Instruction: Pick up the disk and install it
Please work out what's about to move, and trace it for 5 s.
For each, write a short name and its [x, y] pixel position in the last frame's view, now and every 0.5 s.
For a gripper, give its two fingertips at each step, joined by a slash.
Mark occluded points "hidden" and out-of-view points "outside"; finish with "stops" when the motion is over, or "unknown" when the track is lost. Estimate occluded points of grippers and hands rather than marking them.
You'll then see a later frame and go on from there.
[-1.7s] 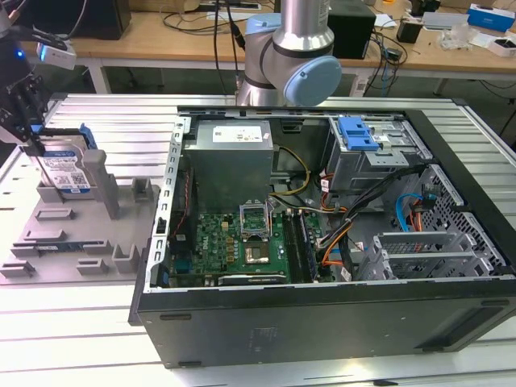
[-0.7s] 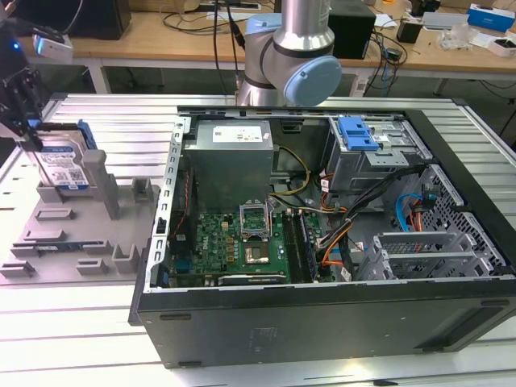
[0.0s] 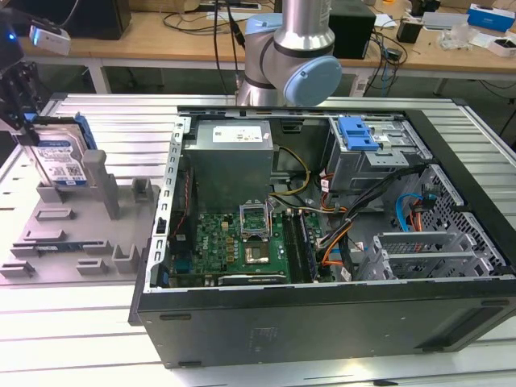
hard disk in blue caddy: [65, 155] [63, 150] [61, 144] [57, 135] [53, 127] [48, 115] [43, 101] [38, 87] [31, 69] [21, 50] [18, 46]
gripper: [36, 134]/[29, 144] [34, 129]/[26, 139] [31, 124]/[23, 134] [26, 113]/[18, 123] [22, 102]/[14, 112] [19, 93]/[10, 103] [13, 81]/[4, 91] [3, 63]/outside outside outside outside

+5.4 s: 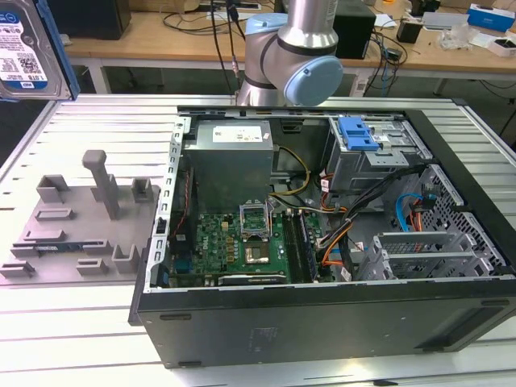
hard disk in blue caddy: [17, 44] [20, 46] [24, 48] [36, 53] [48, 59] [64, 64] [81, 69] [98, 75] [115, 80] [142, 86] [169, 92]
gripper: outside outside outside outside [7, 22]/outside [20, 27]/[8, 37] [41, 32]/[30, 43] [60, 37]/[50, 48] [79, 43]/[70, 54] [103, 47]/[95, 59] [137, 55]/[131, 67]

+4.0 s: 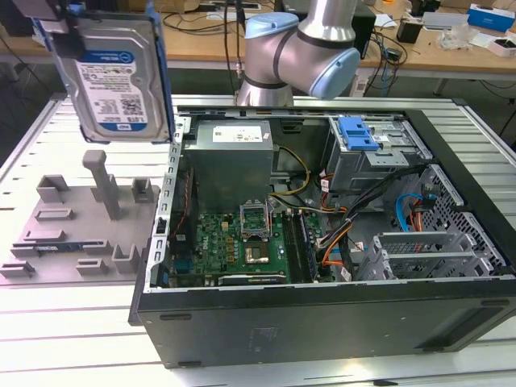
hard disk in blue caddy: [115, 80] [142, 86] [169, 92] [196, 99] [223, 105] [250, 110] [278, 115] [307, 119] [332, 123] [342, 124] [343, 125]
gripper: [79, 43]/[70, 54] [103, 47]/[95, 59] [137, 55]/[131, 67] [161, 61]/[157, 74] [190, 68]/[187, 82] [215, 73]/[214, 87] [243, 77]/[244, 92] [273, 82]/[275, 97] [299, 85]/[304, 101] [316, 87]/[321, 102] [315, 88]/[321, 103]

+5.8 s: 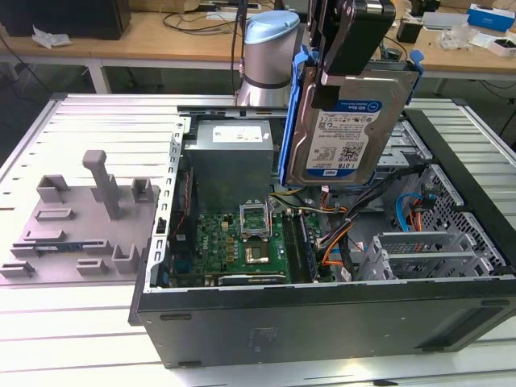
hard disk in blue caddy: [344, 126] [345, 127] [349, 136] [355, 149] [365, 157] [375, 165] [389, 168] [404, 171] [419, 174] [434, 177] [452, 179]
gripper: [315, 88]/[321, 103] [315, 88]/[321, 103] [318, 95]/[323, 111] [322, 107]/[328, 125] [329, 116]/[336, 135] [341, 124]/[348, 143] [356, 129]/[364, 148] [369, 133]/[378, 152] [382, 137]/[392, 156] [402, 139]/[413, 159] [433, 142]/[446, 162]

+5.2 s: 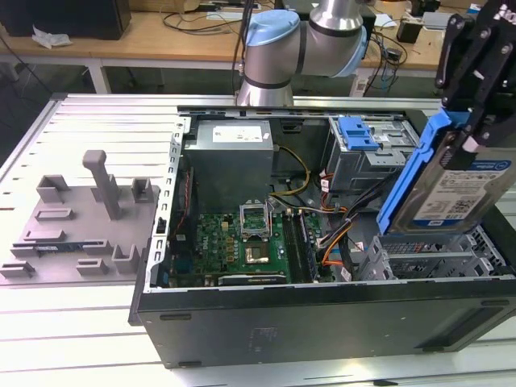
hard disk in blue caddy: [459, 180] [463, 182] [465, 183] [465, 184] [465, 186] [464, 190] [463, 194] [461, 197] [458, 203] [454, 209] [449, 217]
gripper: [440, 143]/[453, 163] [445, 145]/[459, 165] [445, 146]/[459, 166] [446, 147]/[460, 167] [445, 150]/[459, 169] [444, 153]/[458, 173] [444, 157]/[457, 177] [443, 160]/[456, 180] [441, 167]/[453, 187] [435, 177]/[447, 197] [430, 186]/[441, 206]

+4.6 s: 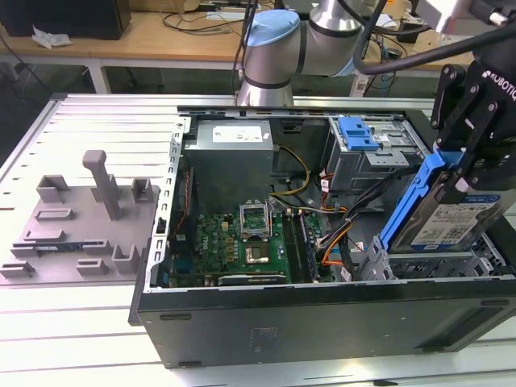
hard disk in blue caddy: [453, 210] [448, 218] [431, 237] [407, 263] stops
gripper: [434, 178]/[446, 199] [429, 187]/[440, 207] [425, 194]/[435, 214] [419, 197]/[433, 224] [417, 191]/[437, 229] [417, 191]/[437, 229] [417, 191]/[437, 229] [417, 190]/[437, 229] [411, 181]/[431, 215] [409, 179]/[431, 209] [412, 182]/[437, 205]

